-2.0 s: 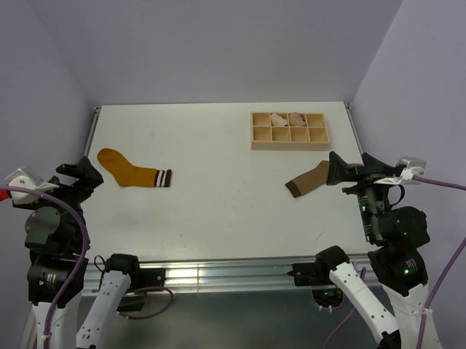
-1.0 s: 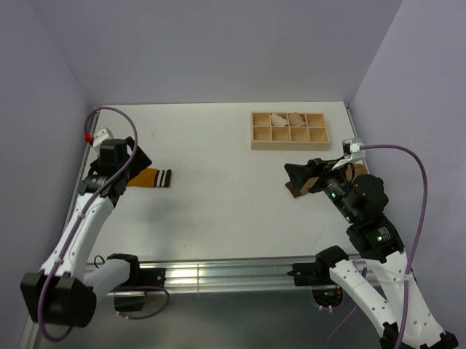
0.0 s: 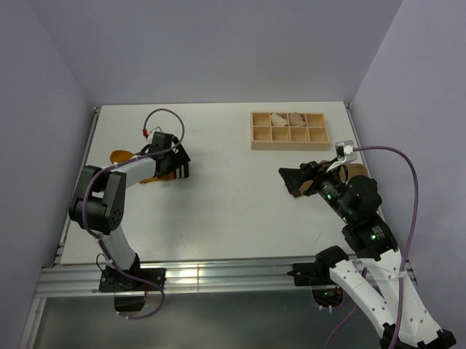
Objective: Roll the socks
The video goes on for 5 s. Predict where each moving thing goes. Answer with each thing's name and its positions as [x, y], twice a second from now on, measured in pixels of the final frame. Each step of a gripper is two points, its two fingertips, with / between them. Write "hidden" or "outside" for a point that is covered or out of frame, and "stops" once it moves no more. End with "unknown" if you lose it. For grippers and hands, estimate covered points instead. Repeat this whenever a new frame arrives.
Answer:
mustard sock with striped cuff: [148, 169] [177, 174] [185, 181] [191, 187] [194, 184] [201, 181] [208, 174] stops
robot's left gripper: [168, 171]/[187, 161] [201, 187]/[222, 184] [181, 171]/[204, 164] [171, 166]/[192, 157] [183, 157]/[204, 152] [206, 159]/[226, 159] [212, 147]/[233, 145] [170, 112]/[193, 102] [121, 164]/[143, 151] [121, 169]/[144, 156] [122, 170]/[145, 158]
robot's right gripper: [279, 168]/[299, 164] [278, 168]/[297, 165] [267, 171]/[283, 167] [258, 180]/[273, 175] [256, 184]/[271, 179] [255, 186]/[270, 181] [254, 187]/[269, 181] [224, 204]/[236, 189] [208, 207]/[213, 192] [211, 215]/[215, 201] [210, 212]/[214, 201]

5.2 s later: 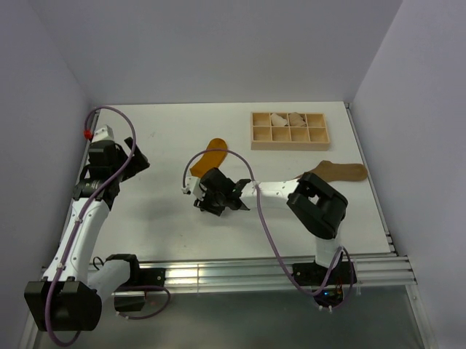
mustard sock with striped cuff: [208, 174] [208, 177] [208, 180] [207, 182] [207, 182] [207, 182] [216, 186] [223, 188] stops
robot's left gripper: [122, 170]/[145, 158] [125, 170]/[147, 159] [132, 176]/[154, 165] [128, 173]/[150, 162] [132, 171]/[154, 161] [134, 170]/[155, 161] [134, 170]/[155, 161] [131, 171]/[152, 161] [123, 174]/[145, 161] stops
robot's right gripper: [210, 210]/[212, 201] [208, 208]/[208, 208] [203, 213]/[203, 213] [197, 218]/[202, 209] [213, 153]/[222, 148] [217, 160]/[226, 156] [238, 173]/[246, 171] [232, 173]/[241, 168] [202, 216]/[206, 205] [196, 227]/[199, 216] [198, 226]/[201, 216]

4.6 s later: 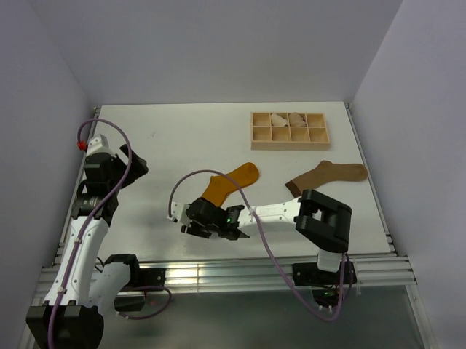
robot's left gripper: [122, 174]/[143, 161] [122, 174]/[143, 161] [121, 174]/[143, 161] [122, 174]/[143, 161] [132, 173]/[152, 162] [163, 190]/[180, 181] [186, 200]/[200, 193] [194, 203]/[206, 197] [189, 212]/[198, 206] [193, 211]/[197, 208] [195, 211]/[198, 208]
robot's right gripper: [196, 228]/[199, 217] [199, 227]/[202, 217] [195, 226]/[197, 217] [199, 218]/[201, 215] [203, 215]/[204, 215] [206, 211]/[207, 211] [207, 214]/[207, 214] stops

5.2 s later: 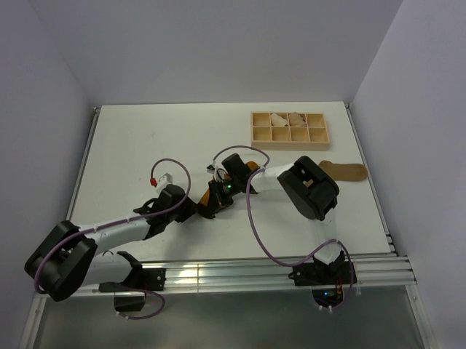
robot's right gripper: [206, 215]/[206, 215] [206, 215]/[206, 215] [206, 215]/[206, 215] [206, 213]/[208, 213] [211, 206]/[218, 200] [209, 226]/[215, 214] [209, 223]/[214, 212] [203, 219]/[208, 209] [204, 216]/[209, 207] [205, 214]/[208, 209] [207, 210]/[207, 210]

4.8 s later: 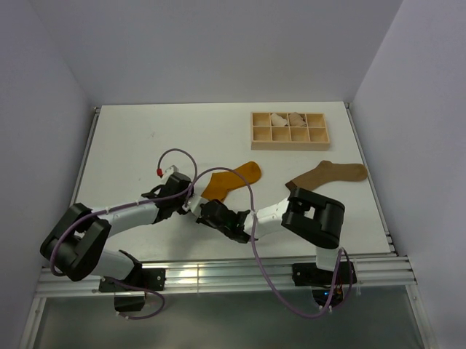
robot's left gripper: [197, 204]/[199, 203] [183, 206]/[196, 196] [169, 197]/[182, 185] [182, 206]/[195, 197] [189, 211]/[201, 203] [196, 209]/[203, 203] [200, 205]/[201, 204] [200, 203]/[202, 202] [198, 199]/[200, 199] stops
robot's right gripper: [207, 210]/[207, 210] [207, 209]/[207, 209] [205, 212]/[205, 212] [206, 212]/[206, 212] [207, 211]/[207, 211] [206, 211]/[206, 211] [206, 211]/[206, 212] [211, 197]/[217, 196] [214, 216]/[221, 208] [204, 216]/[209, 206] [200, 215]/[204, 205]

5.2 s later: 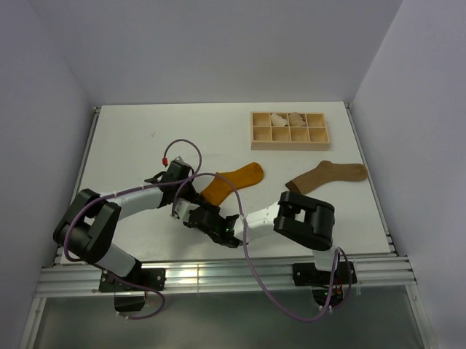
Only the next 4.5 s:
robot's left gripper: [197, 198]/[199, 198] [196, 198]/[198, 198] [192, 199]/[197, 196] [177, 199]/[189, 187] [186, 200]/[197, 191] [193, 207]/[203, 199] [198, 204]/[206, 198] [201, 201]/[203, 200] stops
robot's right gripper: [200, 213]/[205, 204] [204, 207]/[206, 204] [204, 205]/[204, 205] [207, 204]/[207, 204] [211, 207]/[211, 207] [210, 208]/[210, 208] [209, 208]/[209, 208] [209, 208]/[209, 208] [212, 200]/[220, 198] [204, 214]/[213, 203]

